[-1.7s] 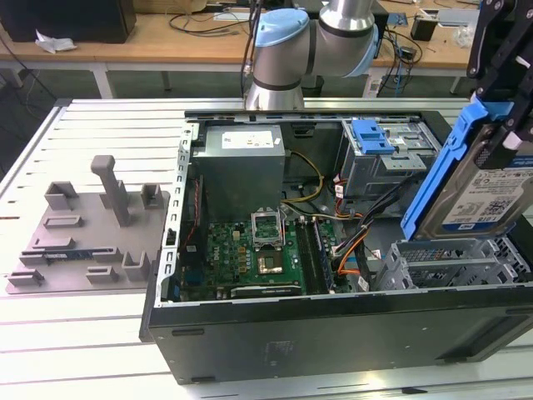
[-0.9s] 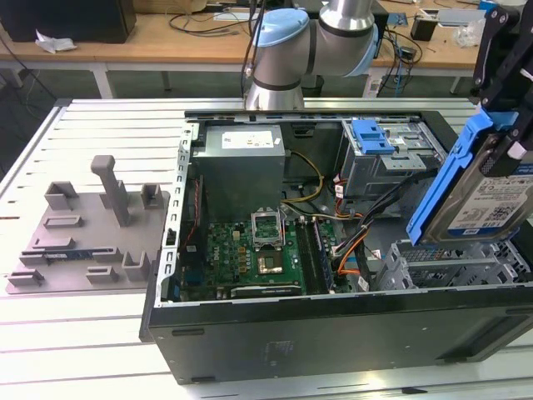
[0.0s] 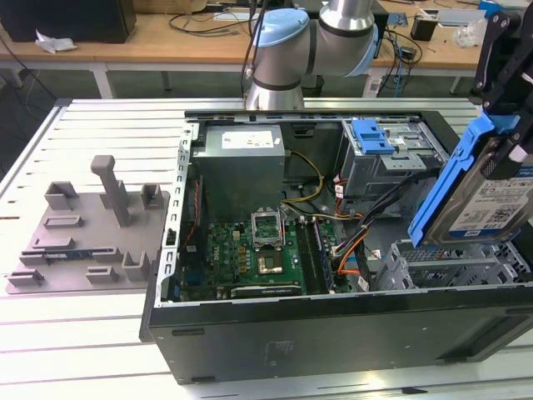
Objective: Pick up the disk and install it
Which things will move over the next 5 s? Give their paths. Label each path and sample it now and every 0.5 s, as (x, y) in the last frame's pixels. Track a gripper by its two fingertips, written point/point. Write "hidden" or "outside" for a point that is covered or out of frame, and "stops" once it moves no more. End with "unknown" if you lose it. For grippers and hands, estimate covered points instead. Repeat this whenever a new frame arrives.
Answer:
hard drive in blue caddy: (495, 188) (494, 189) (493, 191) (492, 194) (491, 197) (490, 197) (489, 197) (488, 197) (486, 197) stops
gripper: (477, 152)/(493, 174) (476, 154)/(492, 175) (475, 156)/(490, 178) (473, 158)/(489, 179) (472, 162)/(487, 183) (472, 164)/(486, 185) (470, 166)/(485, 187) (469, 165)/(484, 186) (467, 163)/(481, 184) stops

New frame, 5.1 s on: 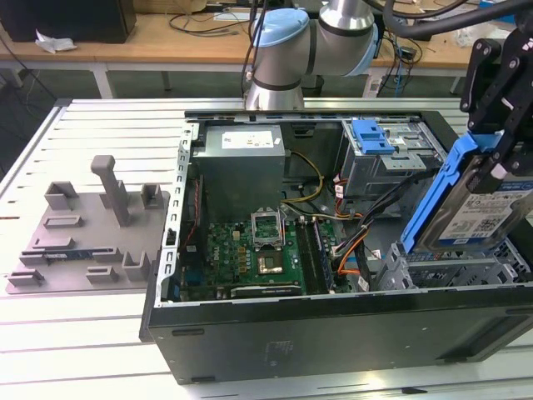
hard drive in blue caddy: (484, 200) (483, 201) (482, 203) (481, 204) (478, 208) (474, 213) (470, 218) (466, 223) (462, 227) (459, 231) (456, 235)
gripper: (465, 166)/(479, 187) (463, 168)/(477, 189) (462, 169)/(476, 190) (461, 171)/(475, 192) (459, 175)/(473, 196) (457, 180)/(470, 200) (453, 186)/(465, 207) (449, 191)/(462, 212) (446, 196)/(458, 216) (443, 201)/(455, 221) (440, 206)/(451, 226)

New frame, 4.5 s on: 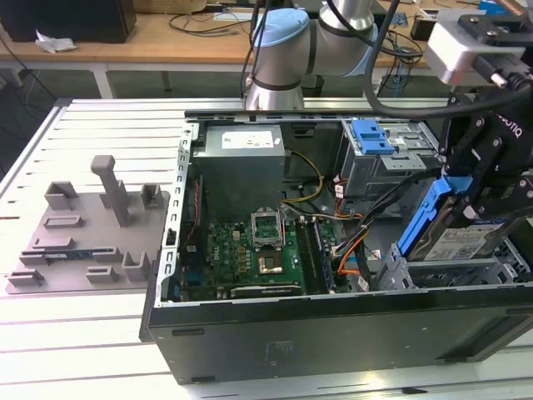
hard drive in blue caddy: (459, 231) (456, 235) (444, 250) (427, 273) (424, 277) stops
gripper: (443, 201)/(455, 221) (440, 206)/(451, 226) (438, 208)/(450, 229) (437, 204)/(453, 233) (436, 204)/(453, 233) (436, 204)/(453, 234) (436, 204)/(452, 234) (436, 204)/(452, 234) (435, 202)/(451, 231) (430, 188)/(447, 213) (437, 184)/(453, 208)

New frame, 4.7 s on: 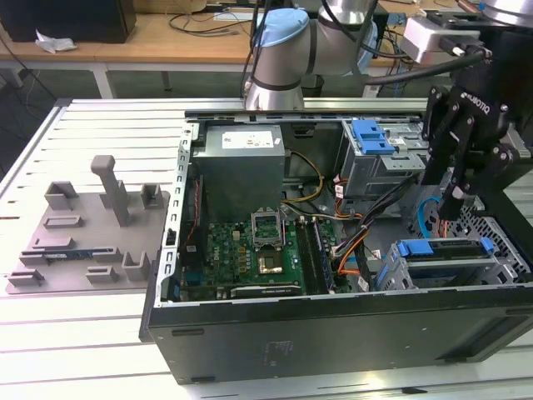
gripper: (430, 184)/(446, 208) (442, 185)/(458, 208) (455, 186)/(472, 208) (459, 184)/(477, 205) (467, 190)/(489, 208) (467, 191)/(487, 208) (466, 191)/(483, 208) (469, 191)/(486, 207) (471, 187)/(488, 202) (471, 182)/(487, 195) (468, 180)/(484, 192)

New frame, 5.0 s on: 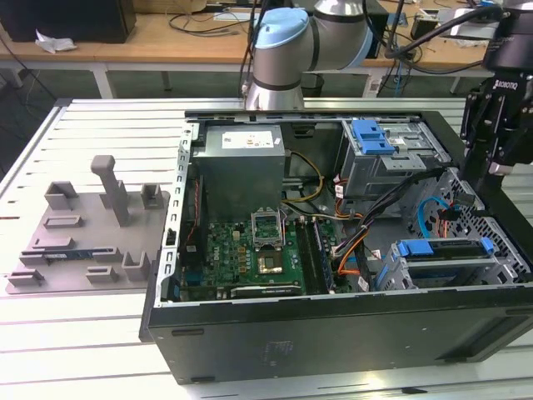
gripper: (468, 180)/(484, 192) (466, 181)/(475, 189) (462, 183)/(471, 190) (460, 186)/(469, 193) (462, 186)/(471, 193) (459, 188)/(467, 194) (457, 188)/(465, 194) (456, 188)/(463, 194) (456, 188)/(464, 195) stops

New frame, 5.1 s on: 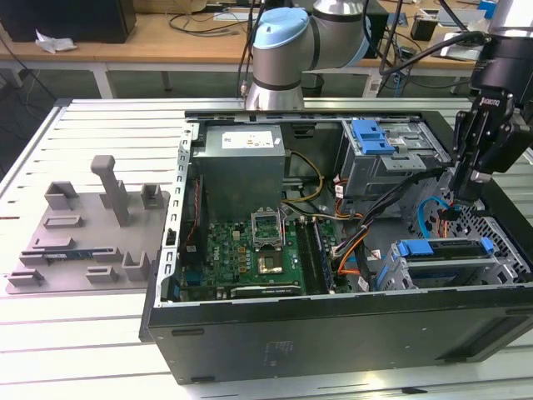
gripper: (458, 191)/(467, 197) (458, 191)/(466, 198) (458, 192)/(465, 198) (461, 194)/(463, 196) (461, 194)/(463, 196) (459, 192)/(462, 193) (457, 188)/(460, 190) (458, 192)/(461, 194) (460, 198)/(463, 200) (465, 206)/(467, 209) (470, 213)/(473, 216)

